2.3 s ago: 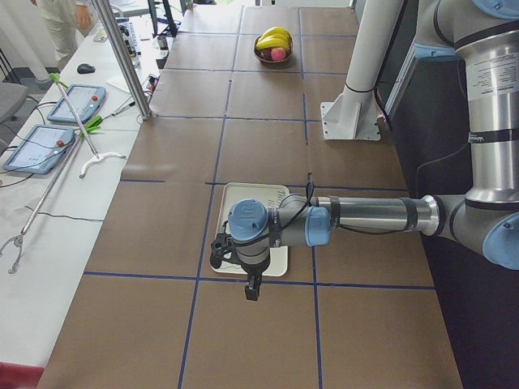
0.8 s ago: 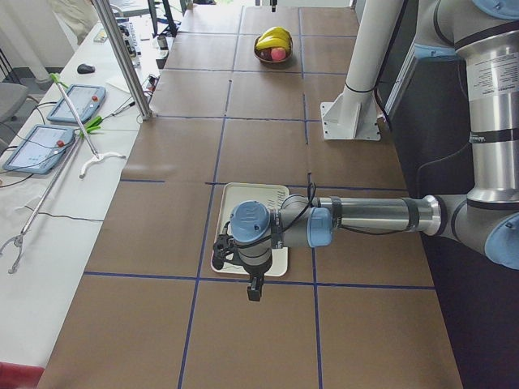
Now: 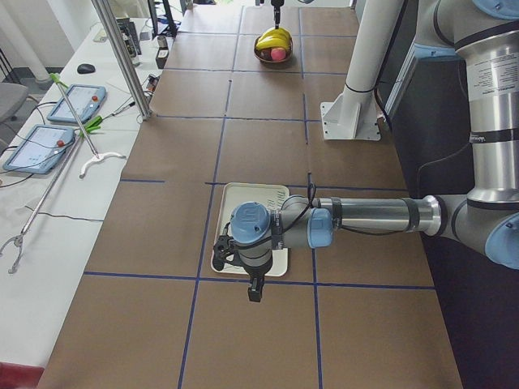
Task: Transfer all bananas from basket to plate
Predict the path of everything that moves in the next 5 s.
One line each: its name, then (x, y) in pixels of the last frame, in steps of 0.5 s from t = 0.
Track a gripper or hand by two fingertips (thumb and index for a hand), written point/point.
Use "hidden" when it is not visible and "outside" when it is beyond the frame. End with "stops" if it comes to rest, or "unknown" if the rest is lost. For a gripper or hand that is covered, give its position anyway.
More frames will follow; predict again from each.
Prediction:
bright yellow banana: (275, 33) (275, 33) (275, 33) (274, 33) (271, 30) (266, 29) (261, 28) (257, 32) (252, 42) (253, 52) (256, 63)
robot's left gripper: (259, 295)/(264, 265) (259, 295)/(264, 265) (259, 295)/(264, 265) (259, 295)/(264, 265) (258, 294)/(264, 265) (257, 288)/(263, 259) (225, 260)/(236, 234) (223, 221)/(229, 196) (238, 175)/(242, 152) (248, 133)/(249, 110) (261, 96)/(253, 76)
robot's right gripper: (278, 29)/(277, 21) (278, 33)/(277, 24) (277, 35)/(276, 28) (276, 35)/(275, 31) (273, 30)/(273, 26) (269, 19)/(269, 16) (264, 21)/(262, 20) (260, 34)/(259, 33) (258, 42)/(257, 42) (254, 50)/(253, 51) (255, 60)/(255, 61)

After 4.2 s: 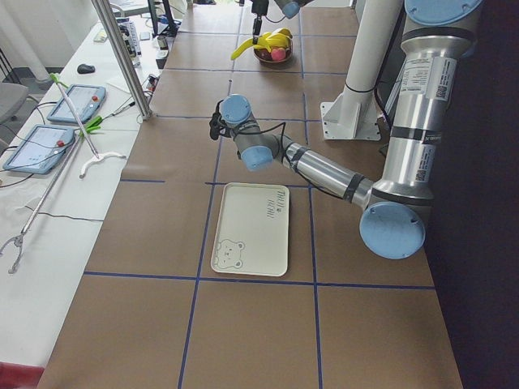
bright yellow banana: (251, 46) (254, 57) (258, 68) (262, 77) (266, 78) (270, 79) (272, 79) (273, 78) (273, 79) (272, 84) (266, 117)
robot's left gripper: (245, 154)/(248, 132) (252, 114)/(248, 92) (265, 85)/(255, 66) (266, 79)/(255, 61) (265, 83)/(253, 65) (264, 85)/(252, 68) (266, 86)/(254, 69) (262, 86)/(252, 71) (259, 83)/(255, 76) (258, 89)/(254, 82) (249, 120)/(245, 113)
robot's right gripper: (255, 44)/(255, 44) (254, 56)/(254, 56) (259, 65)/(259, 67) (269, 72)/(268, 73) (277, 72)/(276, 73) (280, 73)/(279, 75) (281, 74)/(280, 75) (281, 74)/(280, 76) (281, 74)/(280, 76) (280, 67)/(278, 71) (268, 62)/(268, 62)

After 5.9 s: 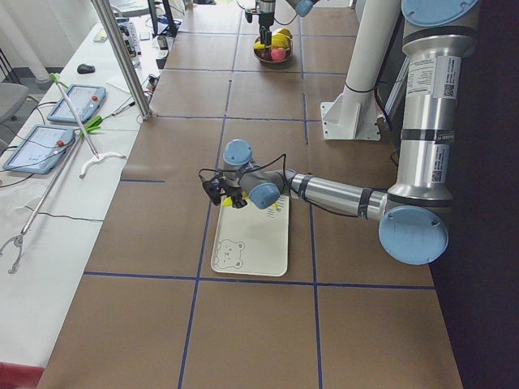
bright yellow banana: (251, 199) (245, 225) (242, 243) stops
robot's left gripper: (235, 205)/(230, 198) (227, 238)/(222, 230) (228, 251)/(222, 240) (233, 238)/(224, 215) (232, 225)/(224, 202) (233, 226)/(225, 202) (234, 226)/(226, 203) (236, 226)/(227, 202) (237, 226)/(229, 202) (237, 226)/(229, 202) (236, 222)/(229, 198)
robot's right gripper: (267, 52)/(263, 45) (268, 51)/(264, 44) (268, 51)/(264, 44) (271, 45)/(268, 37) (272, 44)/(269, 34) (272, 47)/(269, 35) (272, 47)/(269, 35) (272, 47)/(270, 40) (273, 48)/(271, 41) (272, 45)/(270, 40) (272, 37)/(271, 32)

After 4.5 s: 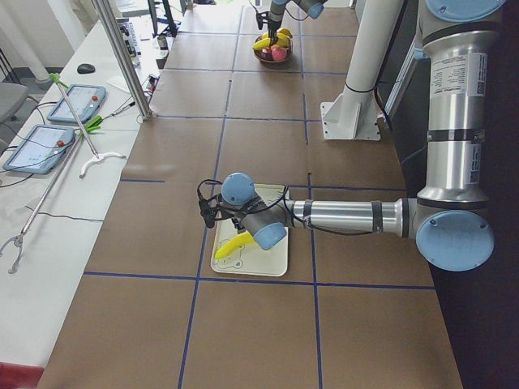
curved yellow banana: (270, 43) (266, 45) (263, 48) (259, 50) (261, 60) (263, 69) (266, 77) (268, 85) stops
robot's left gripper: (237, 226)/(229, 202) (236, 222)/(229, 198) (231, 200)/(228, 176) (237, 167)/(232, 144) (243, 133)/(235, 113) (249, 110)/(240, 91) (254, 100)/(244, 81) (261, 99)/(251, 81) (263, 98)/(254, 80) (264, 97)/(256, 80) (262, 94)/(258, 85)
robot's right gripper: (272, 45)/(270, 39) (272, 37)/(271, 32) (269, 38)/(268, 34) (261, 46)/(261, 46) (263, 57)/(263, 59) (268, 66)/(268, 69) (271, 78)/(270, 81) (271, 82)/(270, 85) (272, 84)/(272, 87) stops

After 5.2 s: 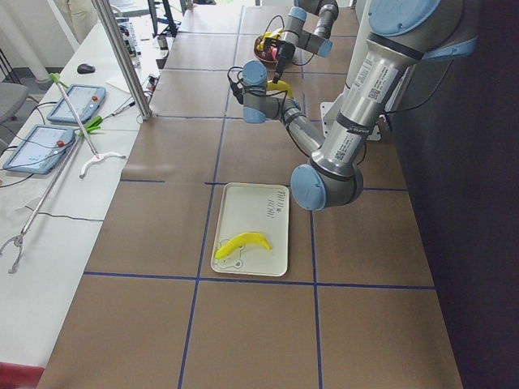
curved yellow banana: (272, 88) (264, 115) (257, 143) (250, 171) (245, 197) (241, 223) (239, 231) stops
human hand on the right: outside outside outside (82, 30)/(89, 33) (73, 28)/(81, 31) (65, 26)/(73, 30) (60, 21)/(67, 25) (56, 16)/(62, 19) (54, 11)/(58, 13) outside outside
robot's left gripper: (262, 94)/(258, 87) (257, 101)/(254, 94) (242, 126)/(237, 119) (240, 181)/(235, 174) (237, 220)/(231, 214) (231, 235)/(223, 225) (228, 213)/(215, 193) (237, 182)/(228, 161) (243, 178)/(234, 157) stops
robot's right gripper: (275, 84)/(273, 89) (273, 80)/(272, 85) (265, 80)/(265, 80) (268, 74)/(267, 67) (270, 68)/(268, 59) (270, 67)/(268, 59) (271, 59)/(268, 50) (277, 43)/(271, 34) (281, 36)/(275, 28) (280, 39)/(276, 31) (280, 40)/(278, 32)

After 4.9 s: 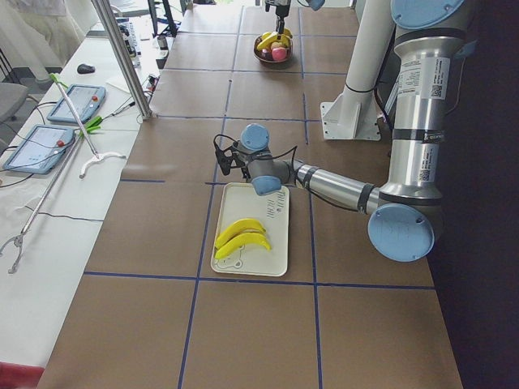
darker yellow banana: (273, 39) (273, 39) (273, 39) (271, 39) (268, 40) (265, 54) (262, 68) (259, 83) (260, 85) (261, 87) (263, 88)
robot's left gripper: (245, 177)/(237, 156) (246, 177)/(238, 157) (246, 178)/(238, 157) (246, 177)/(238, 157) (248, 164)/(241, 144) (248, 143)/(243, 123) (253, 120)/(246, 101) (256, 103)/(247, 85) (257, 98)/(247, 79) (254, 95)/(248, 83) (252, 93)/(249, 87)
robot's right gripper: (279, 40)/(278, 32) (280, 41)/(279, 34) (278, 43)/(278, 40) (278, 42)/(278, 39) (274, 40)/(273, 39) (264, 51)/(262, 50) (265, 66)/(263, 66) (266, 84)/(264, 84) (268, 89)/(266, 89) (269, 89)/(267, 89) (272, 86)/(268, 87)

